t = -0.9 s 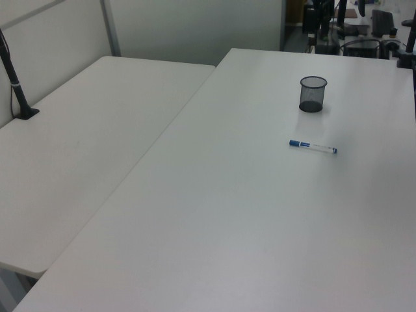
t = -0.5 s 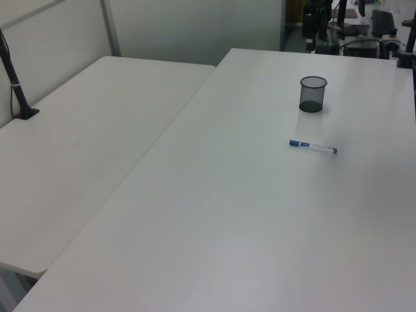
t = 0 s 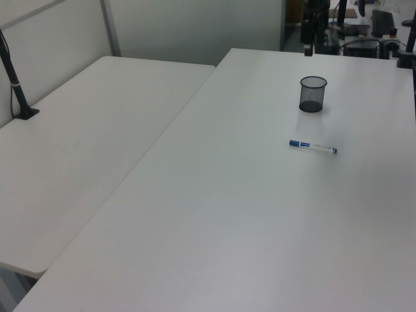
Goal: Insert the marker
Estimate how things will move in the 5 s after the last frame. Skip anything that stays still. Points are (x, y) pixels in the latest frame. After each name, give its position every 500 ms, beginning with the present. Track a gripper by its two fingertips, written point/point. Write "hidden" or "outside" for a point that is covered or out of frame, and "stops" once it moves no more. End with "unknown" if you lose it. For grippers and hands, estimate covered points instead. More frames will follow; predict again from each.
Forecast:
blue and white marker: (313, 147) (313, 147) (313, 147) (313, 147) (313, 147) (313, 149) (305, 137) (298, 115) (296, 74) (297, 47) (302, 46)
gripper: (320, 44)/(309, 55) (303, 78)/(295, 91) (298, 108)/(293, 119) (304, 134)/(300, 143) (297, 143)/(295, 148) (296, 145)/(295, 149) (295, 145)/(294, 148) (282, 106)/(280, 108) (280, 53)/(277, 55) (288, 32)/(285, 33) (291, 28)/(288, 29)

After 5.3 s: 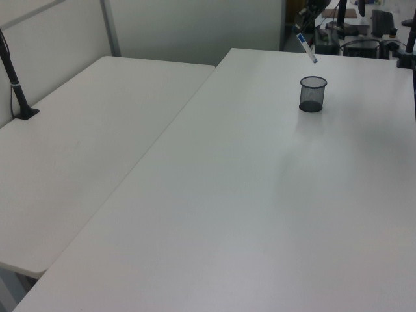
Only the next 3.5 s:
blue and white marker: (306, 45) (311, 55) (312, 61) (311, 66) (309, 74) (307, 85) (309, 92) (309, 92)
gripper: (299, 32)/(296, 33) (304, 43)/(301, 45) (306, 47)/(303, 49) (305, 52)/(302, 54) (304, 55)/(302, 57) (307, 61)/(298, 66) (312, 62)/(298, 70) (317, 48)/(304, 56)

